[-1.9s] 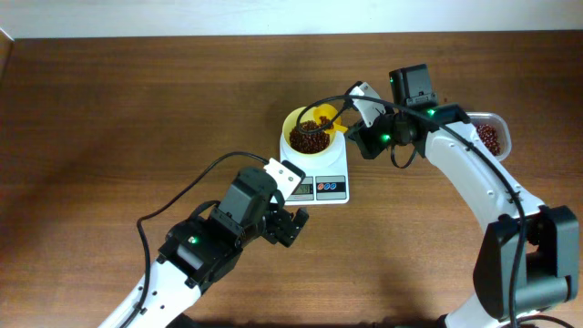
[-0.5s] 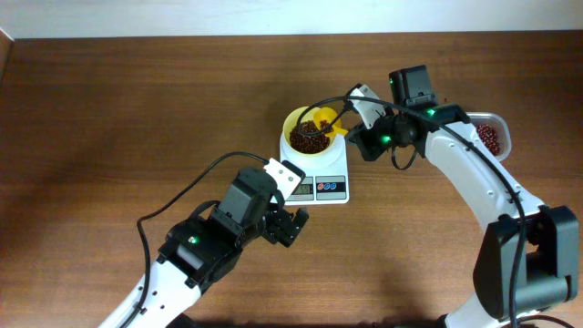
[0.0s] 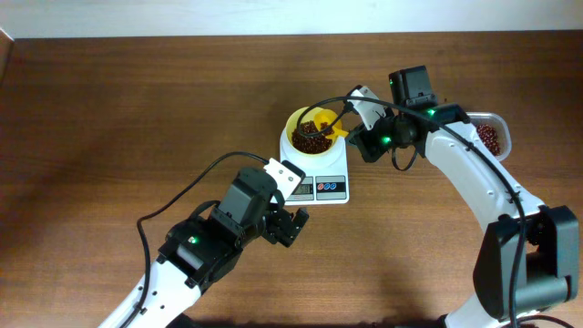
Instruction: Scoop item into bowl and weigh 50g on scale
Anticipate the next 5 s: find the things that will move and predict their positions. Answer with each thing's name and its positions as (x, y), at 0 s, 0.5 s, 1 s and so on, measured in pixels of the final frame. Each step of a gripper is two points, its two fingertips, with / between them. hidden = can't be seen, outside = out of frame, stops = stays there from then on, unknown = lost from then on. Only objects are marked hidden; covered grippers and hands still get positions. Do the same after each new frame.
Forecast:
yellow measuring scoop: (333, 125) (332, 121) (323, 126) (322, 127) (314, 135) (343, 114) (448, 99) (486, 106) (504, 118) (506, 121) (497, 122)
robot's right gripper: (348, 139)/(348, 139) (346, 136)/(347, 136) (338, 138)/(338, 138) (338, 138)/(338, 138) (328, 149)/(328, 149) (354, 129)/(354, 129) (456, 111)/(456, 111) (500, 140)/(500, 140) (516, 142)/(516, 142) (508, 138)/(509, 138) (503, 146)/(503, 146)

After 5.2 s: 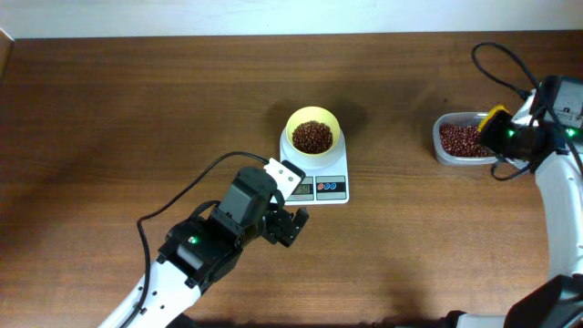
yellow measuring scoop: (494, 124) (482, 138) (475, 149) stops
robot's right gripper: (486, 137)/(486, 137) (476, 139)/(476, 139) (462, 130)/(467, 151) (447, 133)/(463, 172) (448, 154)/(480, 185) (468, 154)/(516, 169) (485, 135)/(539, 141) stops

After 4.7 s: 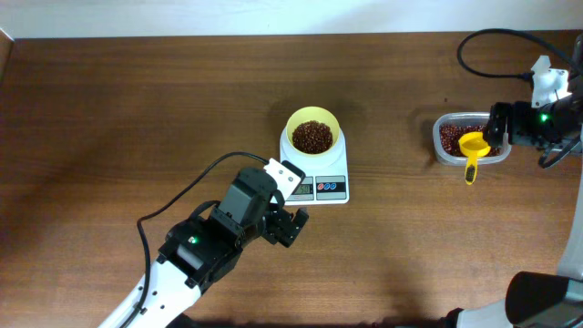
robot's left gripper: (263, 182)/(303, 210) (263, 182)/(303, 210) (265, 183)/(306, 210) (283, 198)/(325, 199) (280, 199)/(322, 200) (279, 199)/(322, 200) (278, 200)/(321, 201) (278, 200)/(320, 201) (237, 190)/(282, 198) (179, 172)/(229, 178) (165, 188)/(215, 192)

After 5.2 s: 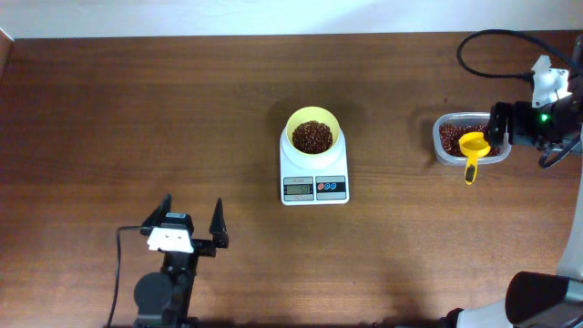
robot's right gripper: (486, 135)/(540, 141) (486, 135)/(540, 141) (486, 135)/(540, 141) (486, 132)/(541, 138) (461, 82)/(516, 79) (424, 130)/(475, 125) (428, 175)/(478, 171) (418, 196)/(465, 193) (415, 200)/(462, 194) stops

